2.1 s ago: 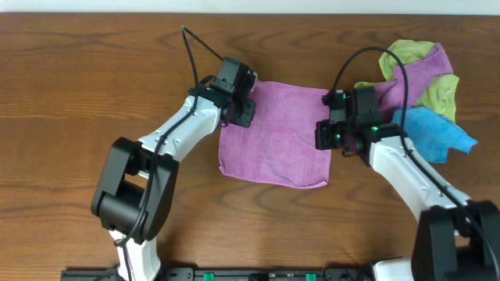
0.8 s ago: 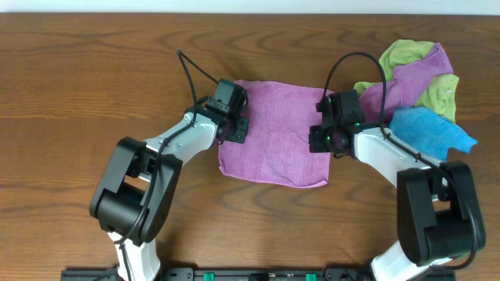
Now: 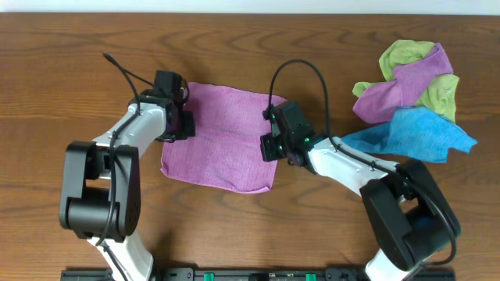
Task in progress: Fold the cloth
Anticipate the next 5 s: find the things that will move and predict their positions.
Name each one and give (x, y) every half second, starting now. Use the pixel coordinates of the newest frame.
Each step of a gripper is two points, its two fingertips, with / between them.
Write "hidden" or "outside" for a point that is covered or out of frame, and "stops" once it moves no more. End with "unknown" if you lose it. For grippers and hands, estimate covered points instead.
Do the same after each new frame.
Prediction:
purple cloth: (224, 137) (227, 140) (233, 139) (238, 137) (242, 137) (238, 142) stops
robot's left gripper: (183, 134)/(184, 134) (190, 143)/(190, 143) (191, 144)/(191, 144) (201, 148)/(201, 148) (203, 144)/(204, 144) (195, 144)/(195, 144) (180, 150)/(180, 150) (183, 190)/(186, 189) (182, 194)/(190, 188) (186, 189)/(192, 184) (186, 188)/(191, 183)
robot's right gripper: (264, 143)/(264, 143) (268, 146)/(268, 146) (262, 143)/(262, 143) (283, 133)/(283, 133) (281, 138)/(281, 138) (285, 148)/(285, 148) (299, 146)/(311, 144) (291, 178)/(303, 177) (288, 193)/(302, 194) (289, 194)/(302, 196) (286, 191)/(299, 195)

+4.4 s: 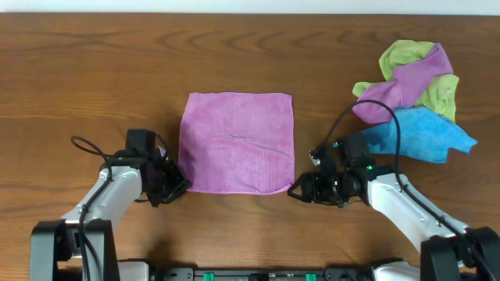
purple cloth: (237, 143) (237, 143) (237, 143) (237, 143) (237, 130) (237, 120) (237, 113) (237, 107) stops
robot's left gripper: (185, 190)/(191, 185) (186, 188)/(191, 183) (185, 189)/(190, 185) (187, 190)/(187, 190) (186, 167)/(186, 167) (185, 127)/(186, 127) (188, 75)/(188, 75) (183, 105)/(184, 105) (174, 101)/(177, 99) (189, 86)/(189, 86) (188, 104)/(188, 104)
robot's right gripper: (289, 193)/(303, 196) (287, 193)/(300, 196) (282, 188)/(292, 194) (291, 190)/(291, 190) (288, 173)/(288, 173) (291, 133)/(291, 133) (293, 77)/(293, 77) (292, 107)/(292, 107) (294, 104)/(294, 104) (295, 91)/(295, 91) (299, 91)/(307, 93)

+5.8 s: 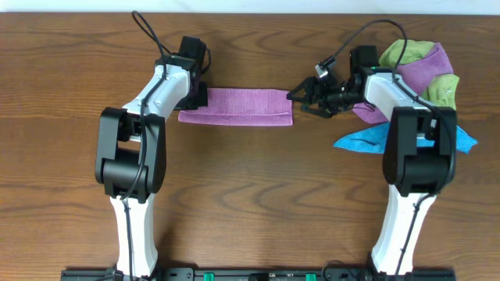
purple cloth: (236, 107) (236, 107) (236, 107) (236, 108) (258, 102) (265, 97) (254, 96) (239, 95) (230, 97) (226, 99) (224, 100)
robot's left gripper: (188, 105)/(189, 105) (189, 105)/(189, 105) (189, 104)/(189, 104) (190, 105)/(191, 105) (184, 58)/(184, 58) (151, 50)/(151, 50) (150, 55)/(151, 54) (147, 53)/(148, 53) (141, 52)/(141, 52) stops
robot's right gripper: (288, 96)/(300, 108) (283, 98)/(295, 110) (272, 100)/(283, 110) (280, 110)/(280, 110) (306, 88)/(306, 88) (294, 91)/(294, 91) (272, 78)/(272, 78) (247, 97)/(247, 97) (238, 91)/(238, 91) (226, 89)/(226, 89) (222, 95)/(222, 95)

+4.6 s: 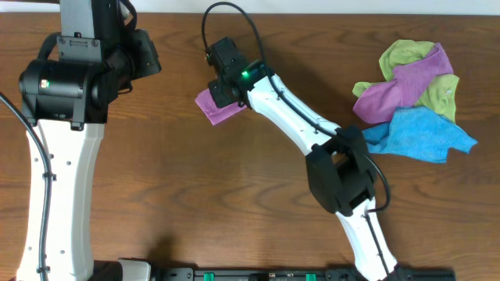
purple cloth: (225, 100) (223, 100) (224, 100) (224, 101) (224, 101) (222, 101) (220, 101) (218, 101) (215, 103) (212, 105) (210, 107)
robot's left gripper: (140, 50)/(141, 49) (140, 49)/(141, 49) (130, 45)/(131, 44) (120, 40)/(121, 40) (120, 40)/(121, 40) (120, 41)/(122, 40) (119, 41)/(123, 39) (119, 41)/(123, 39) (119, 41)/(123, 39) (119, 40)/(123, 39) (99, 29)/(102, 27)
robot's right gripper: (224, 92)/(224, 92) (221, 96)/(222, 95) (201, 109)/(222, 97) (198, 95)/(220, 82) (217, 99)/(235, 81) (224, 109)/(236, 93) (230, 108)/(232, 104) (220, 101)/(220, 101) (205, 98)/(205, 98) (189, 124)/(189, 123) (173, 124)/(189, 103)

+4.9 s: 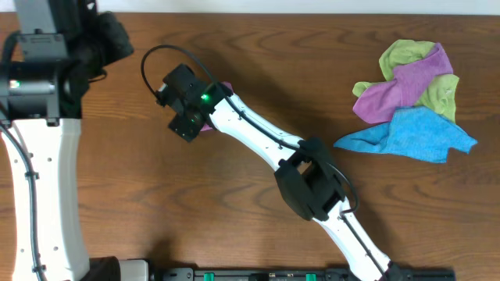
purple cloth: (210, 107) (210, 108) (210, 108) (210, 108) (210, 108) (217, 105) (225, 102) (233, 98) stops
robot's left gripper: (111, 31)/(115, 29) (73, 39)/(78, 36) (131, 104)/(147, 93) (157, 114)/(179, 102) (171, 123)/(190, 104) (183, 122)/(197, 100) (204, 111)/(210, 95) (207, 111)/(214, 91) stops
robot's right gripper: (178, 130)/(193, 110) (183, 96)/(209, 66) (285, 90)/(324, 64) (342, 143)/(390, 131) (323, 146)/(363, 136) (319, 141)/(359, 132) (319, 141)/(358, 131) (282, 100)/(282, 100) (255, 79)/(255, 79) (264, 83)/(264, 83) (249, 93)/(249, 93)

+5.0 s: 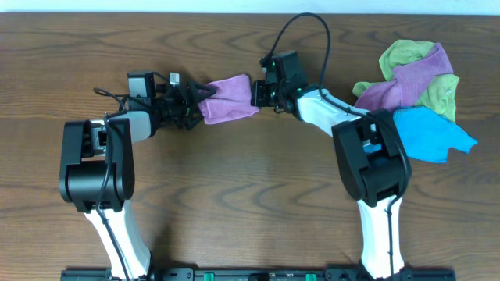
purple cloth: (229, 99) (226, 98) (191, 57) (119, 34) (96, 39) (102, 37) (109, 36) (109, 43) stops
robot's left gripper: (207, 112)/(215, 92) (211, 110)/(211, 110) (189, 45)/(189, 44) (95, 47)/(95, 46) (90, 17)/(90, 16) (97, 27)/(97, 27) (101, 48)/(86, 18) (112, 74)/(102, 44) (84, 79)/(96, 47) (107, 70)/(150, 60) (137, 135)/(181, 134)
robot's right gripper: (249, 93)/(249, 93) (245, 96)/(245, 96) (262, 78)/(262, 78) (277, 71)/(277, 71) (265, 77)/(265, 77) (264, 84)/(264, 84) (263, 82)/(263, 82) (262, 80)/(262, 80) (254, 81)/(273, 76) (319, 72)/(357, 62) (341, 156)/(388, 146)

